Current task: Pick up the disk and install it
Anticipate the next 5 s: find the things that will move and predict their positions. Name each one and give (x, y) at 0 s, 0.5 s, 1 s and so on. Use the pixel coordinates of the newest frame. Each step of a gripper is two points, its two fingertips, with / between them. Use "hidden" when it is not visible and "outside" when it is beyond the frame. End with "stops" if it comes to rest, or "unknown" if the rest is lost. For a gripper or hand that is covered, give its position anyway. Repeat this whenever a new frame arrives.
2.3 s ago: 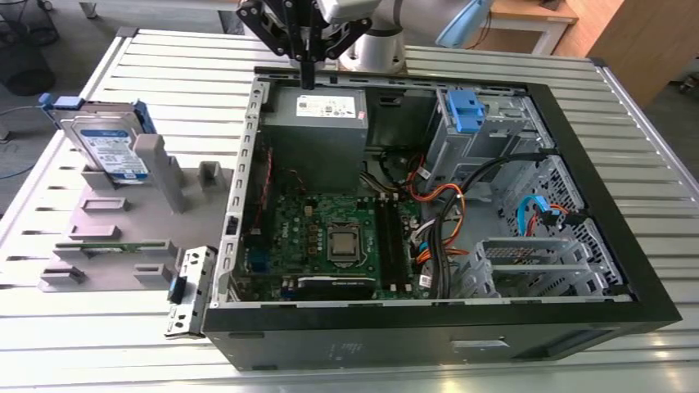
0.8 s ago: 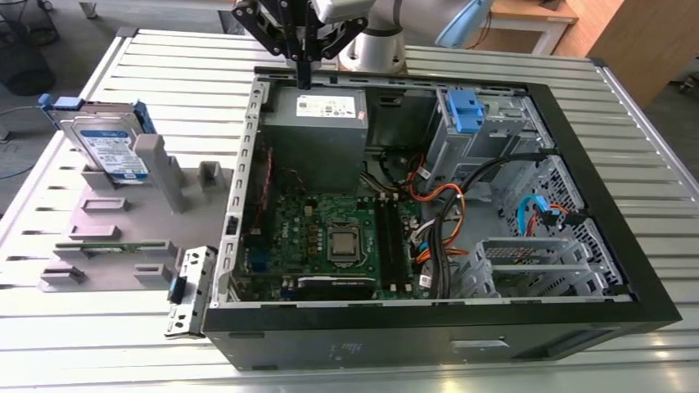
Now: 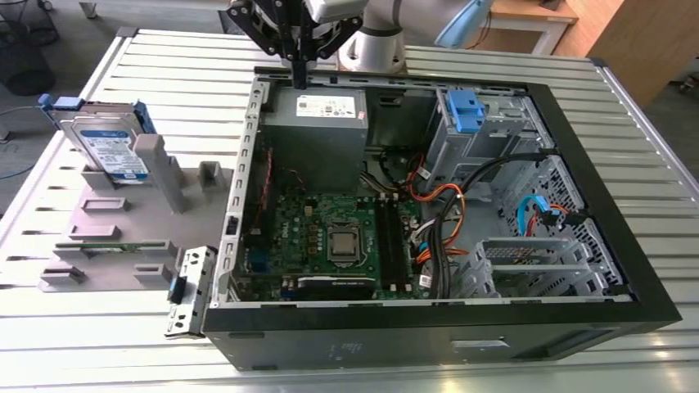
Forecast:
gripper: (304, 85)/(303, 84) (301, 84)/(301, 84) (300, 84)/(300, 84) (300, 84)/(299, 84) (298, 84)/(297, 84) (297, 84)/(296, 84) (295, 84)/(295, 84) (294, 84)/(293, 84) (292, 84)/(291, 84) stops

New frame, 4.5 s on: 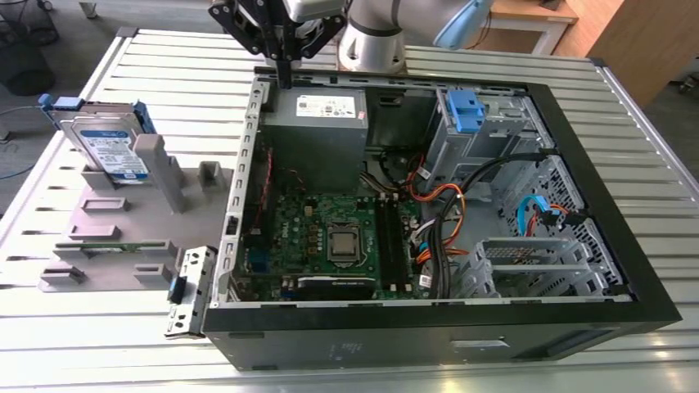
gripper: (290, 84)/(289, 84) (288, 84)/(287, 84) (287, 84)/(286, 84) (286, 84)/(285, 84) (284, 84)/(283, 84) (282, 84)/(281, 84) (280, 84)/(280, 84) (278, 84)/(278, 84) (275, 83)/(275, 83) stops

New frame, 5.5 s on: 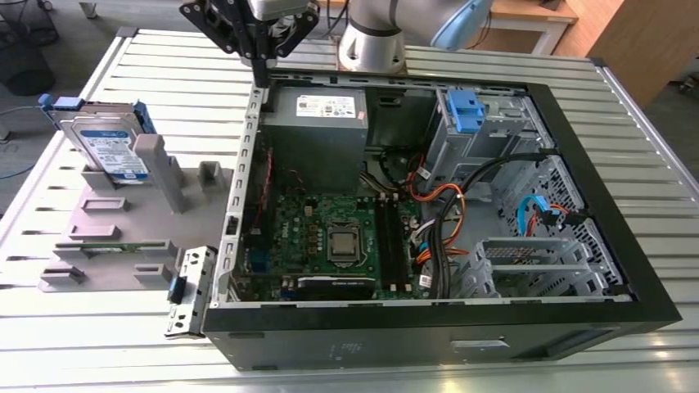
gripper: (267, 83)/(267, 83) (265, 83)/(265, 83) (264, 83)/(264, 83) (263, 83)/(263, 83) (261, 83)/(261, 83) (259, 83)/(259, 83) (257, 83)/(257, 83) (255, 83)/(254, 83) (253, 83)/(252, 83) (250, 83)/(250, 83) (247, 83)/(246, 83)

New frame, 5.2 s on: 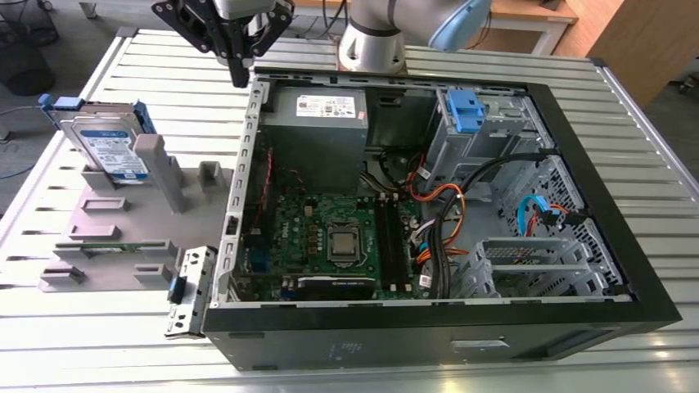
gripper: (245, 83)/(245, 83) (242, 83)/(241, 83) (242, 83)/(241, 83) (241, 83)/(240, 83) (239, 83)/(238, 82) (236, 82)/(236, 82) (234, 82)/(233, 82) (231, 82)/(230, 82) (228, 82)/(228, 82) stops

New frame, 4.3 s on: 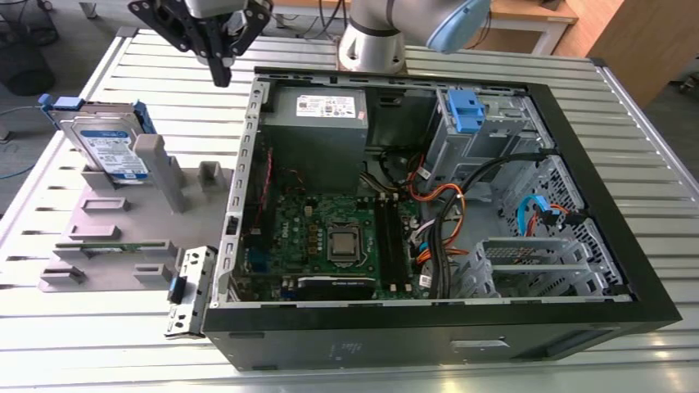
gripper: (227, 82)/(227, 82) (225, 82)/(224, 82) (223, 82)/(222, 82) (221, 82)/(220, 82) (218, 82)/(218, 82) (216, 82)/(216, 82) (214, 81)/(214, 81) (211, 81)/(210, 81) (207, 81)/(207, 81) (203, 81)/(203, 81) (199, 81)/(199, 81)

